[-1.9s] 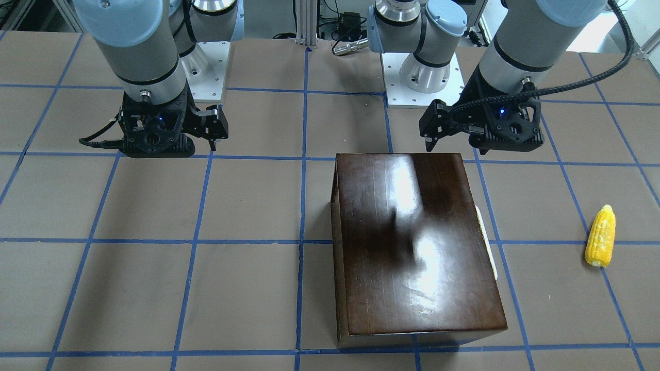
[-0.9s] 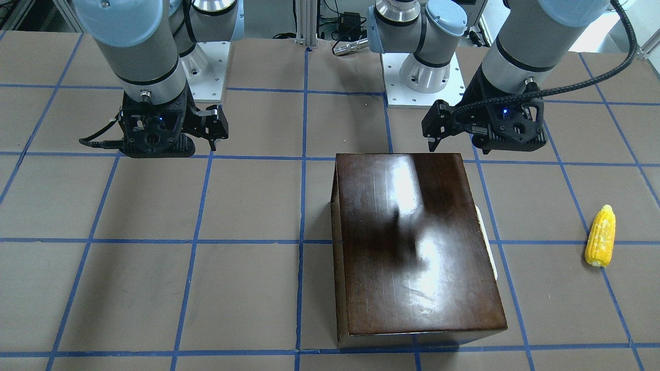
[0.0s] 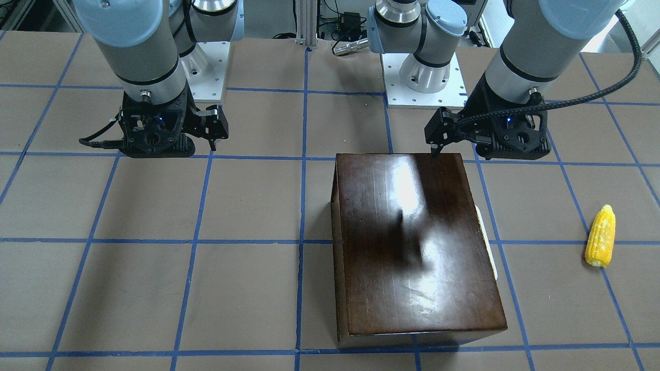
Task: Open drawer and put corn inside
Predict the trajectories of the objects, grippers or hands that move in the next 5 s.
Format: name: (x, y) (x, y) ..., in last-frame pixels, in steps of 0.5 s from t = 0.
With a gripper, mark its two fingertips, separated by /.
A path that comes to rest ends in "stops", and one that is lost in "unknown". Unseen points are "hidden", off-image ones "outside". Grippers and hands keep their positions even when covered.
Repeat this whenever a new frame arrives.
robot's left gripper: (483, 157)/(435, 155) (509, 165)/(461, 166) (531, 176)/(487, 179) (552, 201)/(510, 201) (567, 226)/(527, 222) (554, 237)/(516, 232) (530, 245)/(496, 240) (517, 245)/(485, 238) (508, 245)/(477, 238) stops

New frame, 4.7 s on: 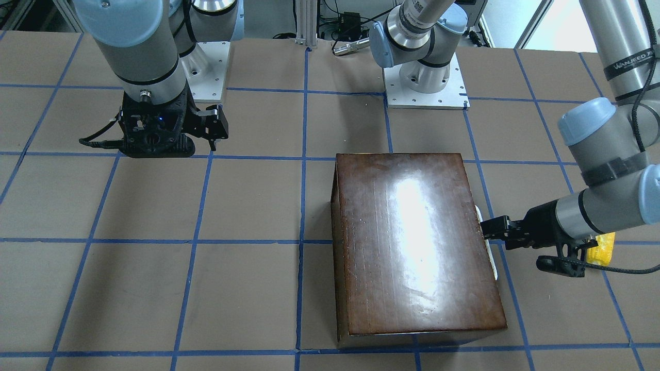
light wooden drawer with white handle: (427, 247) (434, 247) (441, 247) (448, 247) (462, 247) (473, 247) (481, 247) (488, 247) (493, 247) (497, 247) (500, 247)
robot's left gripper: (503, 245)/(473, 238) (509, 249)/(478, 242) (516, 250)/(485, 242) (528, 249)/(498, 241) (540, 247)/(510, 241) (552, 248)/(522, 242) (559, 248)/(528, 242) (566, 247)/(536, 242) (572, 249)/(541, 244) (580, 249)/(547, 245) (588, 249)/(554, 245)

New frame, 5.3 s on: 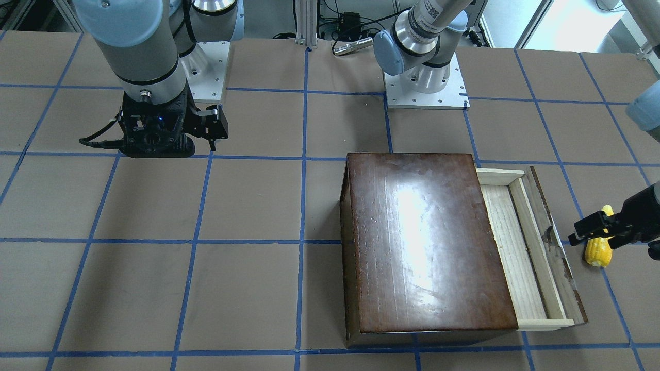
yellow corn cob: (600, 236) (600, 236) (600, 236) (600, 236) (600, 236) (600, 236) (605, 237) (618, 240) (622, 236) (626, 232) (600, 237)
robot's left gripper: (606, 246)/(569, 243) (637, 237)/(598, 230) (645, 232)/(606, 215) (631, 231)/(598, 210) (623, 237)/(592, 217) (617, 240)/(588, 222) (608, 236)/(595, 228) (624, 239)/(609, 231) (641, 238)/(629, 234) (638, 226)/(625, 223) (592, 230)/(579, 229)

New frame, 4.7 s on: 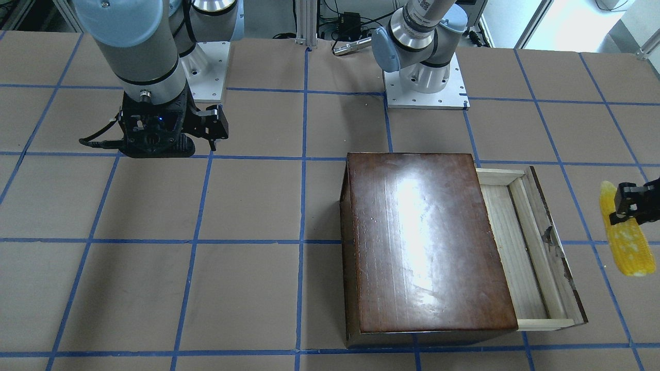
yellow corn cob: (627, 231) (582, 241) (545, 249) (531, 252) (517, 254) (521, 255) (527, 256) stops
robot's left gripper: (625, 225)/(612, 222) (572, 235)/(560, 234) (540, 242)/(529, 241) (522, 244)/(512, 243) (513, 249)/(504, 247) (521, 250)/(495, 246) (535, 246)/(497, 240) (560, 235)/(516, 229) (554, 213)/(502, 208) (504, 189)/(452, 187) (476, 171)/(426, 168)

